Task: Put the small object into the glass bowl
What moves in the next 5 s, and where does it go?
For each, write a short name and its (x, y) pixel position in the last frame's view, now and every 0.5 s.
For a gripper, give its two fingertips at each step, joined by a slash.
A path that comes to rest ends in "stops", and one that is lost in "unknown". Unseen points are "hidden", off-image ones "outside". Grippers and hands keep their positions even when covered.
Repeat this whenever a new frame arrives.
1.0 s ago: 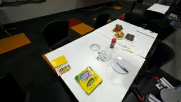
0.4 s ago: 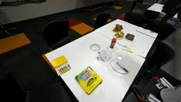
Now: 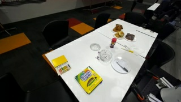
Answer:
gripper: (158, 27)/(150, 24) (147, 32)/(138, 28) (136, 33)/(127, 28) (127, 39)/(118, 35) (125, 40)/(117, 36) (123, 43)/(115, 39) (116, 44)/(109, 40) (111, 47)/(104, 44) (109, 50)/(102, 47) (109, 52)/(102, 50) (107, 51)/(103, 50)

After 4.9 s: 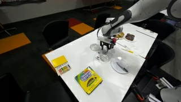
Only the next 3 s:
small silvery object: (105, 52) (105, 52) (105, 49) (104, 49) (103, 52) (104, 55) (105, 57)
gripper: (107, 52)/(103, 50) (105, 50)/(104, 50) (105, 50)/(105, 50) (104, 44)/(104, 44) (101, 47)/(100, 46) (105, 54)/(104, 53) (108, 53)/(103, 52)

